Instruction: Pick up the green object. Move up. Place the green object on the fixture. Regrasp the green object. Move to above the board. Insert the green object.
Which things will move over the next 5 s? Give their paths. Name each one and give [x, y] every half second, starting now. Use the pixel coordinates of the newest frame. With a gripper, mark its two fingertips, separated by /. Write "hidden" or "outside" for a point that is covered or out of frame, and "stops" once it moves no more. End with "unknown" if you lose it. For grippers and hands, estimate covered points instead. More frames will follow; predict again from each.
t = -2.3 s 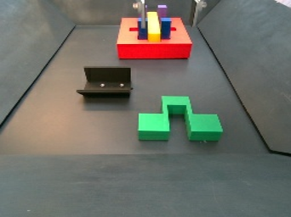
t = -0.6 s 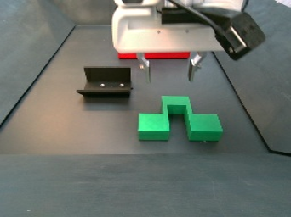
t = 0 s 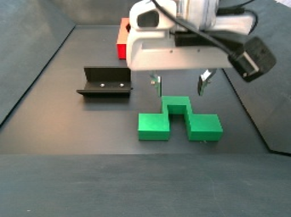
green arch-shaped block: [179, 120] [179, 120] [179, 120] [181, 120] [182, 120] [182, 121] [182, 120] [180, 112] [176, 104] [161, 97] [147, 84]
gripper: [158, 94]/[196, 94] [159, 103]/[195, 102] [159, 107]/[195, 107] [160, 107]/[195, 107] [171, 107]/[187, 107] [169, 108]/[185, 108] [168, 110]/[185, 110] [168, 97]/[186, 97] [161, 88]/[179, 89] [151, 81]/[169, 83] [138, 64]/[156, 66]

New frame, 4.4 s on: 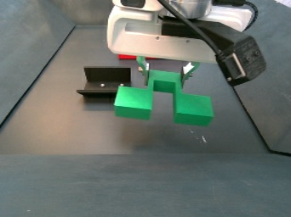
green arch-shaped block: [164, 100] [150, 87] [136, 77] [120, 67] [105, 57] [99, 54] [98, 54] [96, 54] [93, 53] stops
gripper: [153, 83]/[171, 85] [141, 66]/[159, 68] [126, 55]/[145, 58] [112, 44]/[131, 47] [97, 35]/[115, 38] [89, 28]/[106, 31] [94, 31]/[109, 35] [96, 32]/[111, 36] [90, 29]/[106, 33] [88, 30]/[103, 33] [87, 33]/[102, 36]

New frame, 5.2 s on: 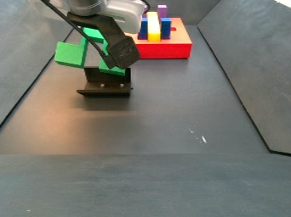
green arch-shaped block: [91, 54] [92, 53] [91, 54] [92, 56] [93, 60] [95, 63] [99, 68] [101, 73] stops
gripper: [88, 33]/[103, 37] [90, 34]/[104, 37] [88, 33]/[103, 35] [83, 34]/[99, 36] [86, 39]/[101, 41] [90, 43]/[105, 45] [93, 50]/[108, 52] [86, 52]/[118, 56] [80, 37]/[114, 41] [75, 22]/[111, 25] [76, 22]/[110, 22]

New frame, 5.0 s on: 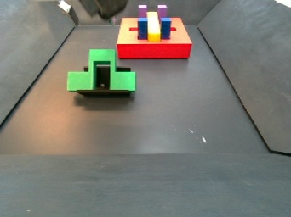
gripper: [76, 22]/[110, 22] [79, 24]/[111, 22] [83, 24]/[114, 22] [88, 23]/[119, 21] [89, 23]/[120, 21] [81, 27]/[113, 24] [79, 33]/[112, 28] [86, 42]/[118, 37] [87, 42]/[119, 37] [82, 38]/[113, 38] [88, 39]/[120, 42]

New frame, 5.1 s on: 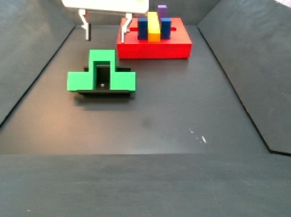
gripper: [89, 39]/[120, 42] [88, 40]/[121, 41] [90, 42]/[122, 43] [88, 38]/[121, 38] [82, 36]/[115, 36] [81, 41]/[114, 41] [84, 48]/[116, 49] [87, 52]/[120, 53] [88, 58]/[120, 58] [97, 58]/[112, 58] [96, 56]/[111, 56]

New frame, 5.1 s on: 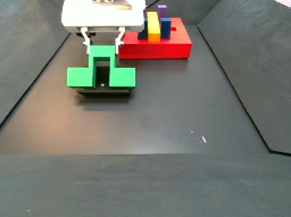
green arch-shaped block: [101, 70] [99, 59] [97, 48] hidden hidden hidden hidden hidden hidden hidden [150, 1]
gripper: [95, 55]/[110, 55] [96, 53]/[111, 53] [93, 45]/[109, 45] outside outside outside outside outside outside outside outside

